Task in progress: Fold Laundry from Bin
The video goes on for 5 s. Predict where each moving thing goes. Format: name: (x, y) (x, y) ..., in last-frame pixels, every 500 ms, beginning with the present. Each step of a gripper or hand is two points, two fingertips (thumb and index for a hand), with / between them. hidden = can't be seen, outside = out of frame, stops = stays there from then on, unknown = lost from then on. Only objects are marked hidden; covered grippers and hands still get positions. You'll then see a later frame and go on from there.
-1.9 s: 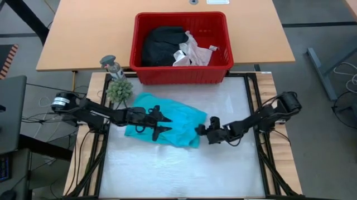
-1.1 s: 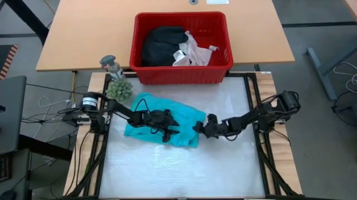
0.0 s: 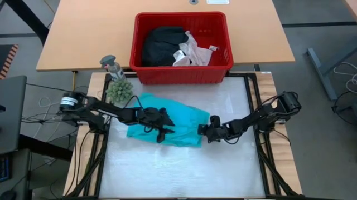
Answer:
turquoise shorts: (167, 122) (174, 125) (179, 128) (174, 126) (169, 125) (169, 125) (171, 126) (172, 127) (170, 129) stops
robot's left gripper: (175, 126)/(175, 131) (173, 122)/(173, 122) (177, 127)/(177, 127) (179, 128)/(179, 128) (183, 128)/(183, 128) (167, 128)/(167, 128) (164, 131)/(164, 131) (173, 135)/(173, 135) (172, 137)/(172, 137) (162, 133)/(162, 133) (152, 119)/(152, 119)
robot's right gripper: (201, 129)/(201, 129) (208, 136)/(209, 136) (210, 134)/(211, 134) (196, 117)/(196, 117) (181, 117)/(181, 117) (184, 116)/(185, 116) (187, 117)/(187, 117) (179, 115)/(179, 115) (172, 121)/(172, 121) (168, 122)/(171, 120) (169, 130)/(173, 123)

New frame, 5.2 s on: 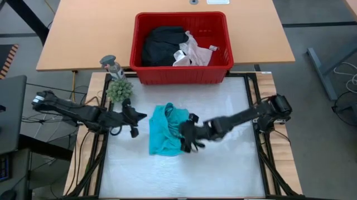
turquoise shorts: (168, 129) (168, 129) (168, 129) (168, 131) (168, 131) (168, 131) (168, 131) (164, 133) (163, 138) stops
robot's left gripper: (147, 115)/(147, 115) (144, 117)/(144, 117) (143, 117)/(143, 117) (143, 117)/(143, 117) (143, 117)/(143, 117) (143, 117)/(143, 117) (143, 116)/(143, 116) (143, 116)/(143, 116) (143, 116)/(143, 116) (151, 123)/(151, 123) (155, 125)/(155, 125)
robot's right gripper: (176, 137)/(179, 127) (181, 135)/(184, 126) (180, 136)/(185, 125) (175, 134)/(180, 123) (171, 137)/(173, 124) (169, 137)/(170, 125) (168, 137)/(169, 127) (163, 131)/(163, 130) (164, 151)/(163, 148) (165, 159)/(165, 150) (162, 142)/(162, 141)

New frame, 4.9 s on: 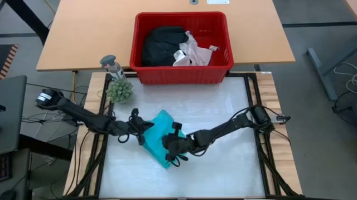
turquoise shorts: (164, 139) (165, 140) (166, 141) (169, 145) (170, 147) (171, 147) stops
robot's left gripper: (155, 124)/(155, 124) (157, 130)/(157, 130) (158, 130)/(158, 130) (163, 126)/(163, 126) (168, 132)/(168, 132) (168, 132)/(168, 132) (165, 134)/(165, 134) (157, 139)/(157, 139) (158, 141)/(158, 141) (159, 141)/(159, 141) (156, 136)/(156, 136)
robot's right gripper: (161, 139)/(162, 138) (167, 149)/(167, 149) (175, 158)/(175, 158) (183, 146)/(183, 145) (183, 151)/(183, 151) (188, 158)/(188, 158) (183, 159)/(183, 159) (168, 167)/(168, 167) (171, 172)/(171, 172) (173, 173)/(173, 173) (171, 157)/(171, 157)

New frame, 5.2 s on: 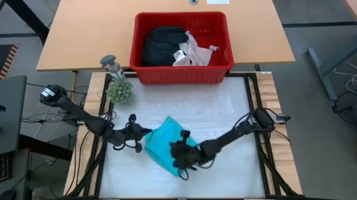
turquoise shorts: (172, 147) (176, 148) (192, 153) (220, 163) (231, 167) (236, 170) (238, 171) stops
robot's left gripper: (153, 130)/(153, 130) (148, 121)/(148, 121) (149, 123)/(149, 123) (157, 131)/(157, 131) (161, 133)/(161, 133) (162, 134)/(162, 134) (162, 134)/(162, 134) (164, 136)/(164, 137) (154, 111)/(156, 118) (134, 72)/(137, 79) (148, 61)/(150, 67)
robot's right gripper: (169, 143)/(170, 142) (176, 147)/(176, 146) (198, 157)/(198, 157) (228, 173)/(228, 173) (243, 174)/(244, 174) (219, 175)/(219, 175) (226, 182)/(226, 182) (204, 170)/(205, 169) (190, 105)/(193, 97) (207, 53)/(214, 44) (193, 49)/(196, 41)

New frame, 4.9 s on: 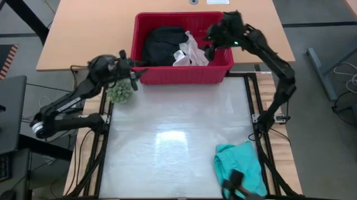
hand on the right: outside (203, 184)/(213, 164) (199, 181)/(210, 162) (197, 176)/(209, 158) (193, 153)/(207, 137) (191, 146)/(205, 131) (192, 148)/(203, 136) (193, 148)/(203, 136) (195, 143)/(208, 129) (182, 148)/(197, 136) (177, 162)/(189, 149)
robot's left gripper: (146, 62)/(149, 68) (151, 57)/(153, 62) (155, 60)/(157, 64) (154, 58)/(156, 62) (152, 55)/(155, 59) (152, 56)/(155, 60) (152, 58)/(155, 62) (152, 59)/(155, 63) (150, 50)/(153, 54) (144, 47)/(147, 48) (146, 52)/(149, 53)
robot's right gripper: (197, 48)/(201, 40) (182, 49)/(185, 41) (180, 53)/(183, 46) (178, 50)/(181, 42) (180, 18)/(186, 12) (180, 31)/(185, 27) (182, 43)/(187, 39) (182, 41)/(182, 41) (184, 19)/(186, 16) (177, 23)/(183, 20) (167, 49)/(173, 45)

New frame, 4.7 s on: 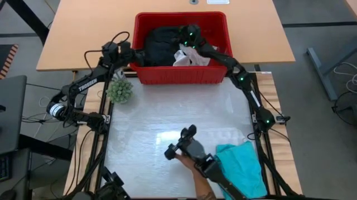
black garment: (163, 47) (163, 47) (164, 47) (176, 37) (178, 36) (174, 41) (172, 43) (173, 42) (175, 39) (162, 28) (161, 23)
white garment: (184, 58) (184, 58) (184, 58) (195, 48) (196, 46) (190, 49) (194, 54) (197, 52) (199, 49) (197, 57) (196, 59)
hand on the left: outside outside outside outside outside outside (143, 183)/(137, 167) (142, 179)/(135, 165) (140, 173)/(133, 161) (126, 172)/(117, 157) (110, 186)/(97, 166)
hand on the right: (175, 156)/(189, 143) (178, 166)/(190, 153) (180, 165)/(187, 157) (196, 182)/(205, 166) (201, 184)/(208, 167) (198, 180)/(203, 165) (201, 189)/(204, 168) (206, 182)/(210, 161) (212, 172)/(218, 151) (216, 166)/(226, 142) (205, 173)/(217, 145)
robot's left gripper: (144, 49)/(148, 51) (146, 52)/(149, 53) (146, 52)/(149, 53) (146, 52)/(149, 53) (145, 51)/(148, 52) (150, 43)/(153, 46) (164, 33)/(167, 41) (172, 34)/(174, 39) (167, 21)/(167, 21) (156, 1)/(156, 1) outside
robot's right gripper: (169, 34)/(176, 30) (169, 54)/(175, 49) (172, 53)/(172, 52) (176, 10)/(176, 9) (185, 8)/(185, 7) (174, 16)/(174, 16) (175, 21)/(175, 21) (175, 29)/(175, 28) (185, 14)/(185, 12) (195, 9)/(200, 3) (183, 25)/(187, 16)

